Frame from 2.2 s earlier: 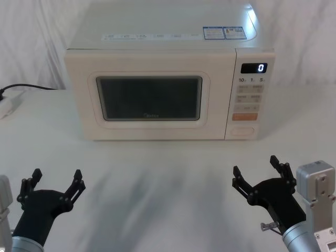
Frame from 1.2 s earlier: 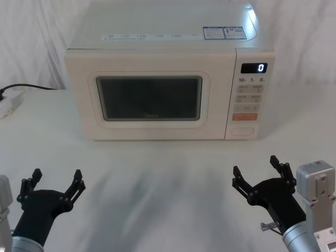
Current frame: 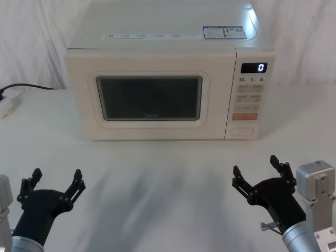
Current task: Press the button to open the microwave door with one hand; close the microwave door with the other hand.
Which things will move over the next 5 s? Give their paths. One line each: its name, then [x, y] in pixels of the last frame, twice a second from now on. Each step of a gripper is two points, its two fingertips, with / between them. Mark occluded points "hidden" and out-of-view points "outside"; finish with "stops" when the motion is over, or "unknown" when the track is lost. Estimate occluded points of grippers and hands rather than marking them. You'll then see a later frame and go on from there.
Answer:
right gripper: [236, 167]/[273, 156] [242, 165]/[266, 158] [248, 164]/[261, 160] [254, 164]/[258, 163] [254, 163]/[259, 161] [253, 156]/[257, 155] [250, 147]/[254, 146] [246, 139]/[250, 138] [243, 138]/[247, 137] [239, 138]/[244, 137] [238, 135]/[243, 134]

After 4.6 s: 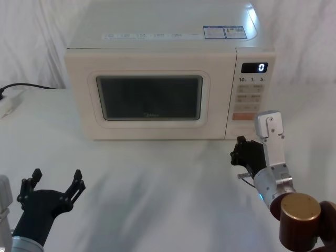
cream microwave door: [151, 95] [151, 95] [151, 95] [151, 95] [151, 95] [151, 95] [141, 109] [129, 126] [117, 143] [107, 151] [107, 151]
right gripper: [239, 138]/[243, 137] [238, 134]/[243, 133] [239, 131]/[244, 130] [240, 129]/[244, 128] [241, 128]/[245, 127] [241, 127]/[245, 126] [241, 126]/[245, 126] [240, 126]/[244, 125] [240, 126]/[244, 125] [240, 131]/[244, 130] [254, 138]/[259, 137]

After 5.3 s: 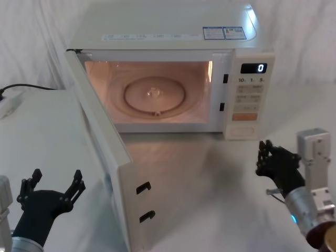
left gripper: [38, 170]/[78, 171] [38, 170]/[78, 171] [38, 170]/[78, 171] [38, 170]/[78, 171] [38, 170]/[78, 171] [38, 170]/[78, 171] [38, 170]/[78, 171] [38, 170]/[78, 171] [39, 169]/[77, 170] [45, 168]/[71, 169] [52, 169]/[63, 170]
right gripper: [261, 142]/[268, 141] [267, 144]/[288, 141] [268, 145]/[302, 141] stops

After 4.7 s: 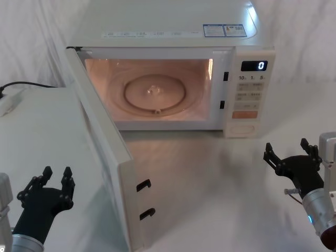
cream microwave door: [107, 151] [107, 151] [107, 151] [107, 151] [107, 151] [107, 151] [114, 146] [128, 136] [142, 125] [149, 114] [151, 106]
left gripper: [49, 167]/[68, 168] [55, 170]/[59, 171] [51, 167]/[56, 168] [46, 156]/[52, 158] [54, 137]/[60, 139] [74, 123]/[79, 125] [92, 114]/[98, 116] [108, 102]/[114, 104] [124, 88]/[129, 90] [140, 82]/[145, 83] [144, 77]/[149, 79]

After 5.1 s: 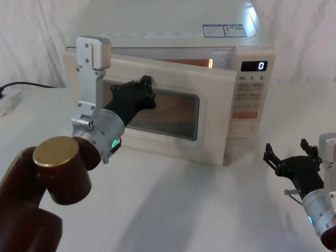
cream microwave door: [151, 105] [151, 102] [152, 98] [152, 97] stops
left gripper: [145, 77]/[150, 78] [146, 72]/[150, 73] [146, 67]/[151, 68] [147, 66]/[152, 66] [148, 66]/[153, 67] [148, 66]/[153, 67] [148, 66]/[153, 67] [145, 67]/[150, 68] [130, 74]/[135, 75] [110, 89]/[115, 90] [83, 114]/[90, 115]

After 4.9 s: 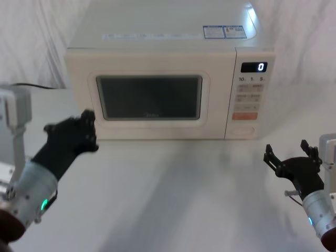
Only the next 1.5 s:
left gripper: [87, 110]/[92, 111] [64, 128]/[83, 129] [41, 145]/[73, 147] [27, 156]/[67, 158]

